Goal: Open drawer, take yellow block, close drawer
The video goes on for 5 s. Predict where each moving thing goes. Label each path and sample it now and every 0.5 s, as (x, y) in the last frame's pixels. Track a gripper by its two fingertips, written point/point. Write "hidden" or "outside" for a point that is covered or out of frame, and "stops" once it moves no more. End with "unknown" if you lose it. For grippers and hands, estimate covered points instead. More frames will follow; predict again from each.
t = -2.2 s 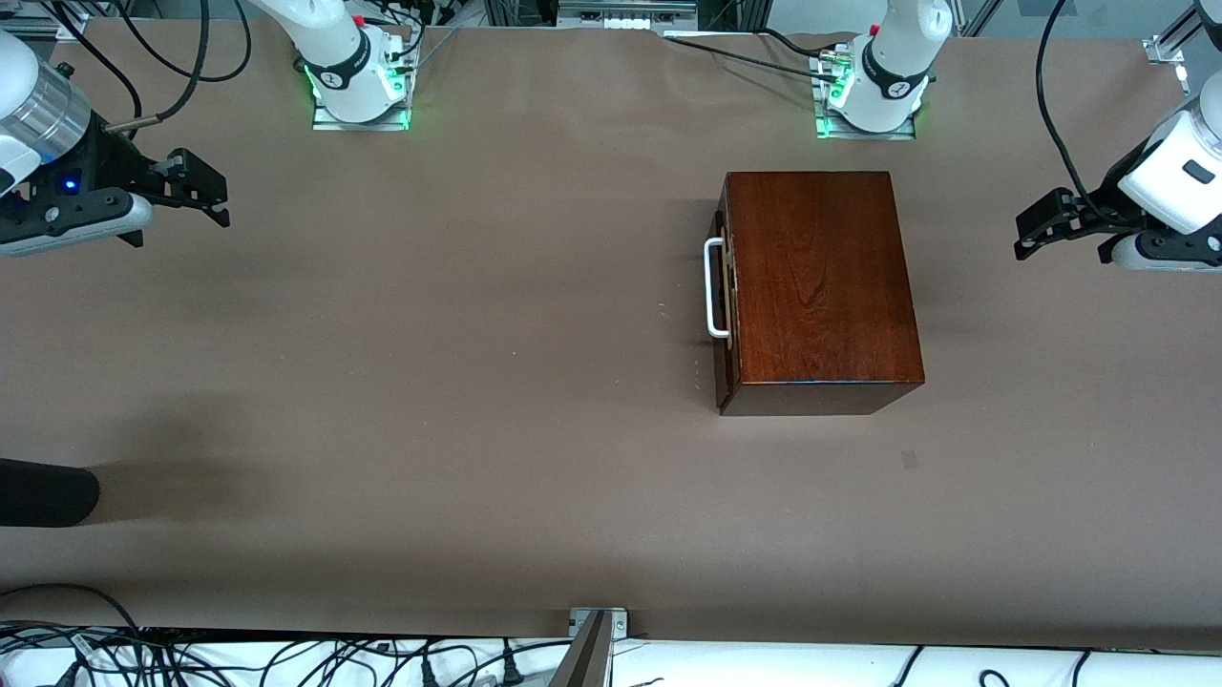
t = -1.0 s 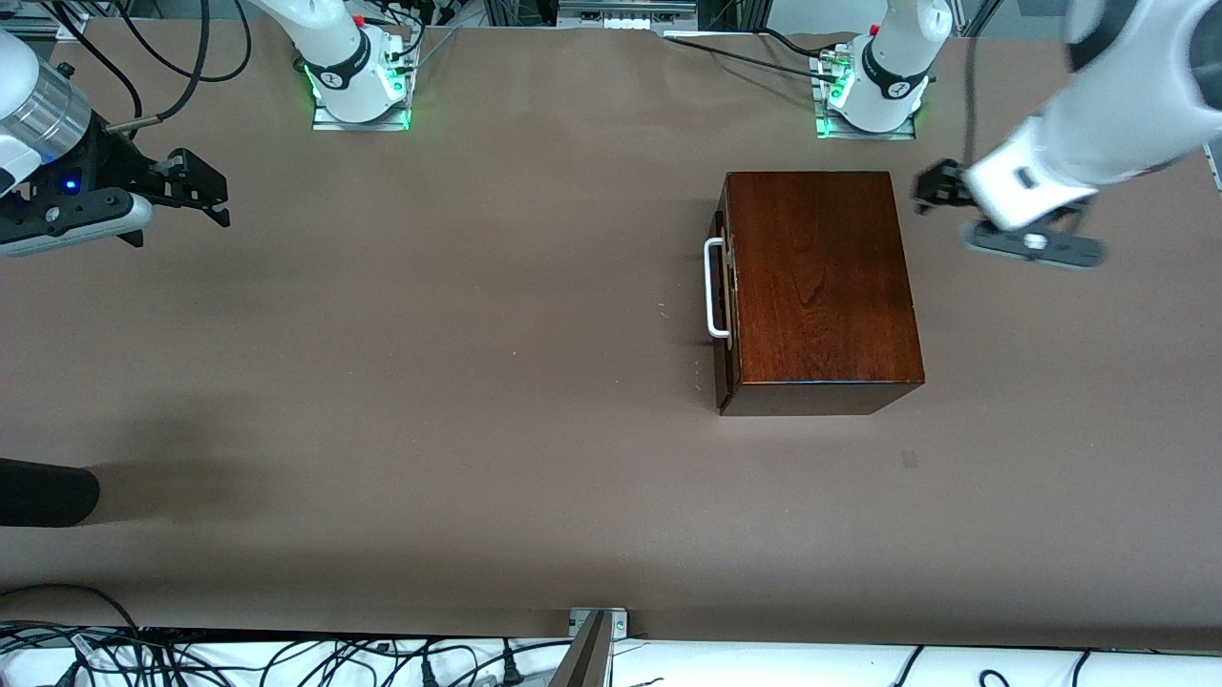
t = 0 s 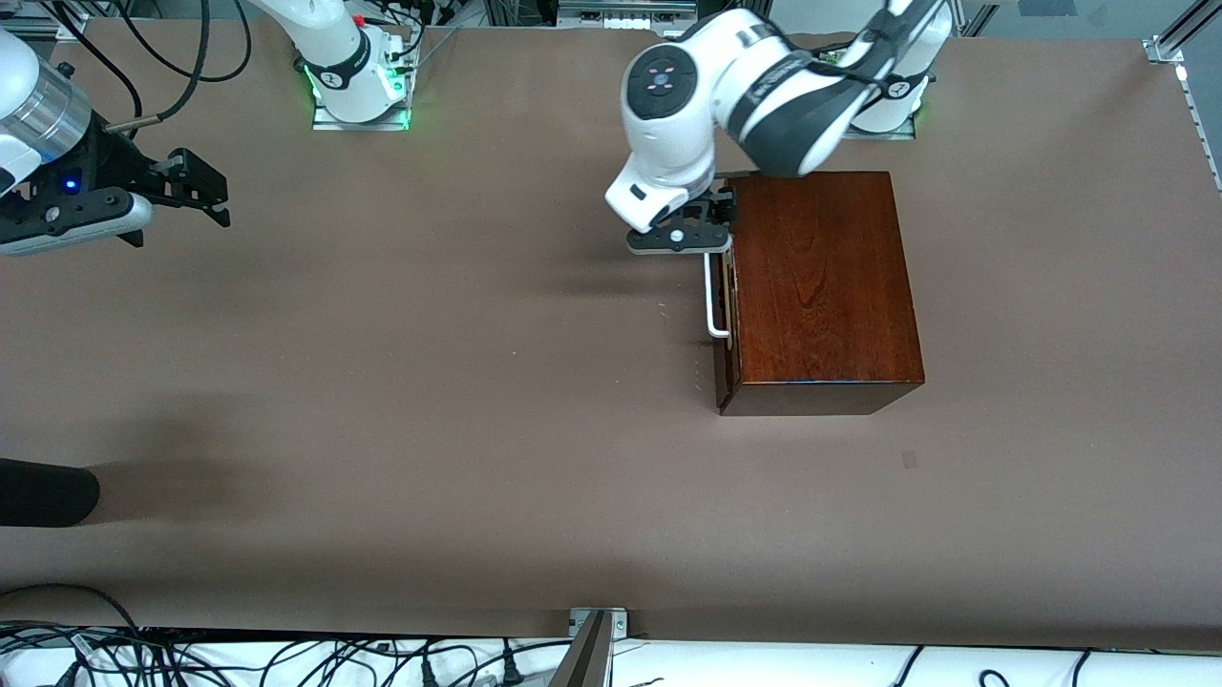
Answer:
wooden drawer with white handle: (806, 292) (806, 292) (806, 292) (806, 292) (801, 292) (780, 292) (764, 292) (752, 292) (739, 292) stops
yellow block: hidden hidden hidden hidden hidden (729, 263) (712, 263) (701, 263) (689, 263) stops
robot's left gripper: (656, 225)/(715, 223) (660, 253)/(715, 251) (656, 263)/(711, 260) (660, 278)/(713, 276) (658, 282)/(709, 279) (628, 286)/(680, 283) (608, 284)/(660, 282) (591, 282)/(643, 281) (595, 277)/(649, 273) (687, 270)/(751, 251) (836, 276)/(914, 271)
robot's right gripper: (144, 240)/(224, 222) (144, 240)/(224, 222) (144, 240)/(224, 222) (144, 240)/(224, 222) (144, 240)/(224, 222) (144, 240)/(224, 222) (144, 240)/(224, 222) (144, 240)/(224, 222) (144, 240)/(224, 222) (146, 239)/(226, 221) (232, 233)/(307, 205)

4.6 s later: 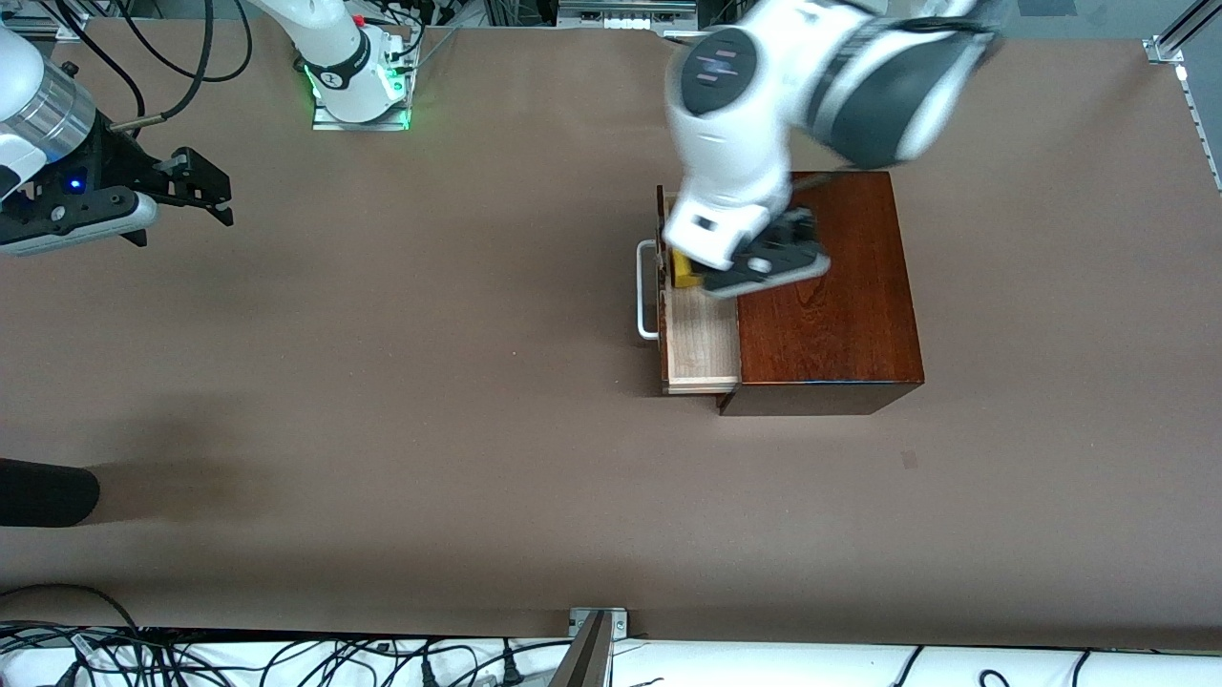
yellow block: (689, 263) (689, 263) (689, 263) (689, 263) (689, 263) (689, 263) (689, 263) (689, 266) (688, 264) (627, 281) (505, 330)
robot's left gripper: (723, 273)/(790, 256) (861, 270)/(939, 267) (977, 263)/(1057, 269) (1035, 274)/(1117, 274) (1030, 267)/(1111, 267) (1030, 266)/(1111, 266) (1024, 264)/(1105, 264) (997, 261)/(1077, 264) (996, 270)/(1075, 273) (986, 281)/(1064, 285) (990, 281)/(1069, 284)
robot's right gripper: (147, 239)/(227, 221) (274, 228)/(346, 195) (478, 205)/(524, 157) (638, 215)/(662, 164) (682, 256)/(686, 208) (695, 283)/(689, 237) (693, 288)/(686, 243) (692, 287)/(687, 260) (692, 280)/(688, 253) (667, 282)/(671, 252) (504, 354)/(528, 321)

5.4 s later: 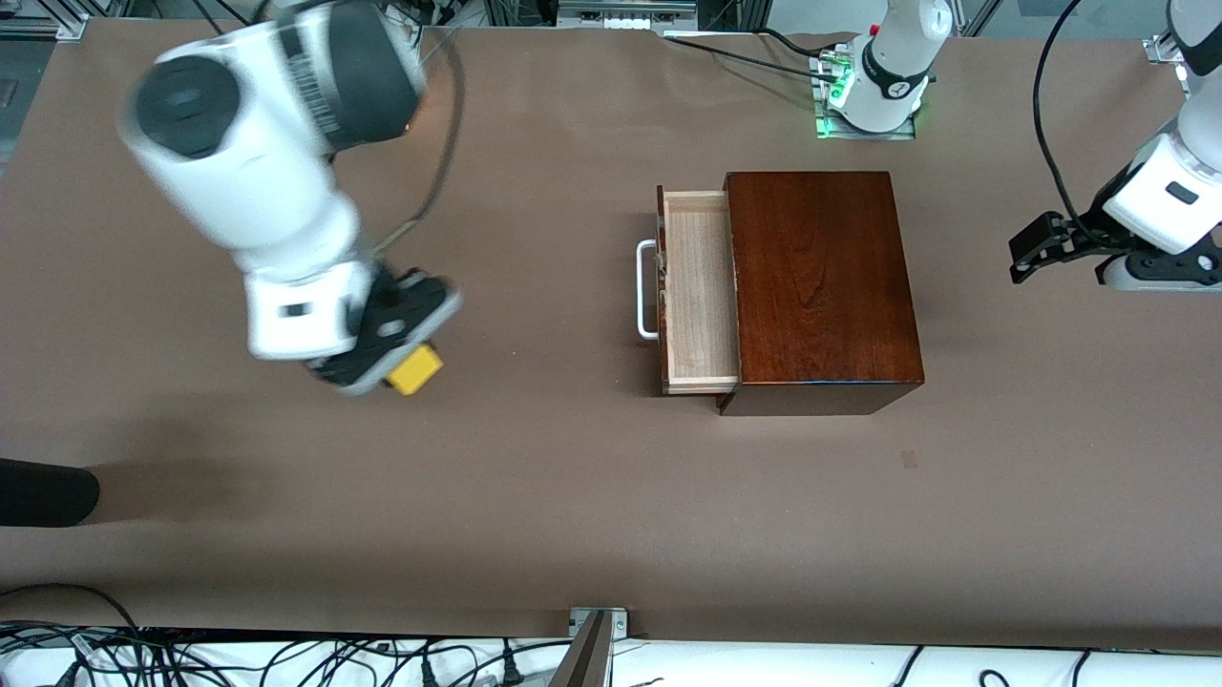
yellow block: (412, 366) (326, 351) (318, 346) (334, 322) (346, 304) (352, 300) stops
robot's left gripper: (1018, 274)/(1099, 275) (1029, 259)/(1111, 259) (1023, 250)/(1105, 251) (1021, 249)/(1103, 250) (1018, 247)/(1100, 248) (978, 229)/(1059, 235) (797, 188)/(863, 218) (673, 183)/(709, 237) (634, 219)/(635, 277) (630, 253)/(623, 304) (648, 255)/(641, 306)
robot's right gripper: (381, 382)/(416, 351) (275, 357)/(312, 336) (297, 356)/(329, 345) (323, 319)/(352, 315) (330, 306)/(358, 305) (340, 305)/(367, 303) (333, 307)/(373, 304) (307, 307)/(360, 300) (232, 283)/(299, 269) (171, 242)/(245, 227) (165, 244)/(241, 229)

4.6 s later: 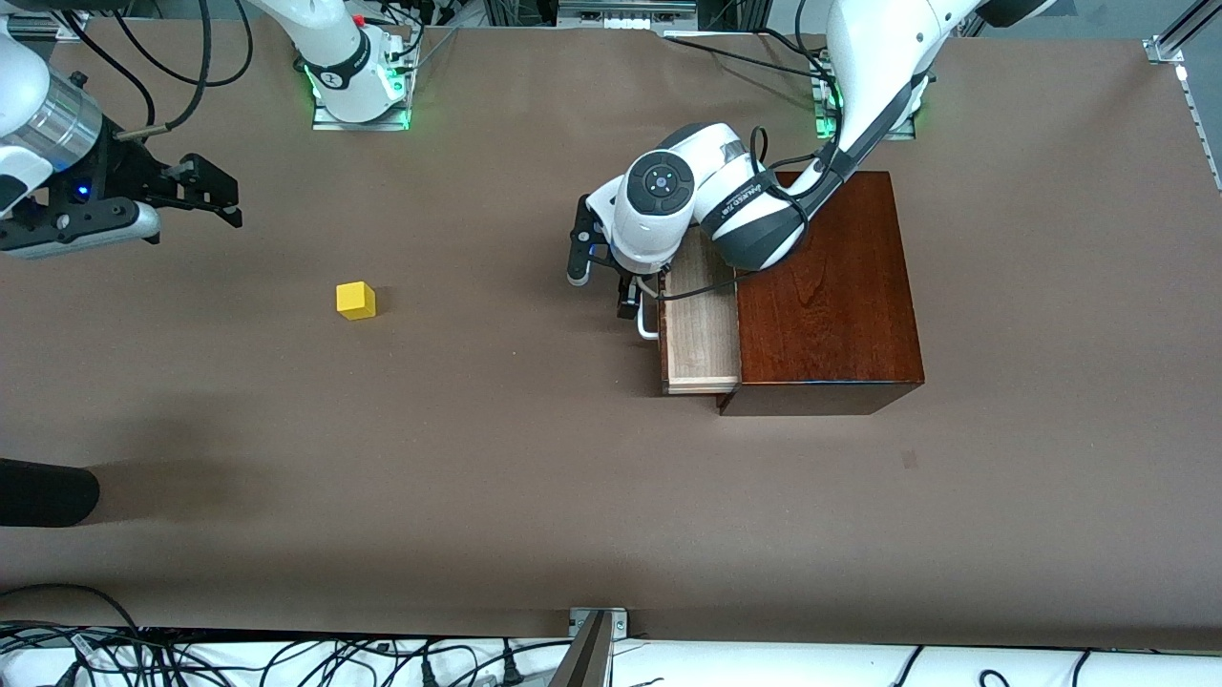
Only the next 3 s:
wooden drawer with white handle: (739, 292) (765, 292) (790, 292) (806, 292) stops
robot's left gripper: (632, 255)/(625, 306) (657, 255)/(649, 306) (708, 258)/(703, 311) (707, 254)/(705, 308) (764, 225)/(793, 282) (941, 238)/(1012, 281) (1029, 253)/(1114, 260)

